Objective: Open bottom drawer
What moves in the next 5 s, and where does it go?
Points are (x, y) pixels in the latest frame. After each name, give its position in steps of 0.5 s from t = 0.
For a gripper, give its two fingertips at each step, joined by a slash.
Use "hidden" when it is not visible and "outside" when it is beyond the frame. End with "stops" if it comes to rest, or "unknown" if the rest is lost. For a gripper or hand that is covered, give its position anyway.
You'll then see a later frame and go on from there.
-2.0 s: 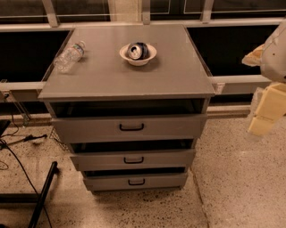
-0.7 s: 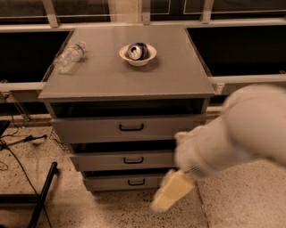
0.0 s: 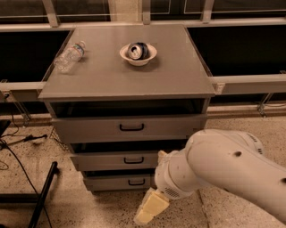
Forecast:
white robot gripper with yellow fingers: (160, 152)/(138, 222) (160, 157)/(147, 223) (162, 160)/(156, 220) (164, 165)/(162, 219) (165, 174)/(162, 224) (163, 182)/(162, 226) (160, 191)/(163, 226) (160, 190)/(162, 226) (158, 187)/(160, 226) (155, 182)/(158, 223) (155, 178)/(158, 217)

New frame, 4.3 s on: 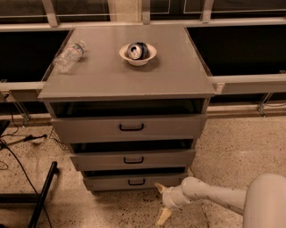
white robot gripper with yellow fingers: (155, 184)/(158, 224) (155, 179)/(158, 219) (155, 175)/(157, 214) (156, 171)/(157, 209) (158, 169)/(159, 206) (161, 167)/(160, 203) (160, 167)/(160, 203) (159, 169)/(160, 204) (158, 170)/(159, 206) (157, 173)/(160, 209) (156, 175)/(160, 212)

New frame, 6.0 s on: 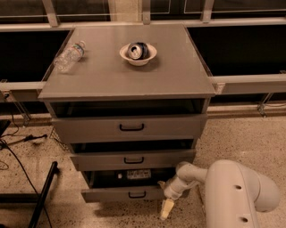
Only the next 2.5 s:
grey drawer with black handle: (135, 187) (135, 190) (135, 192) (135, 196) (135, 200) (135, 201)
dark plastic bottle with white label and cap: (136, 174) (136, 179) (136, 184) (137, 189) (137, 196) (137, 197)
white robot gripper with yellow fingers: (158, 182)/(163, 219) (161, 187)/(166, 222) (164, 192)/(169, 226) (166, 198)/(172, 226) (168, 206)/(177, 226) (163, 198)/(171, 226)

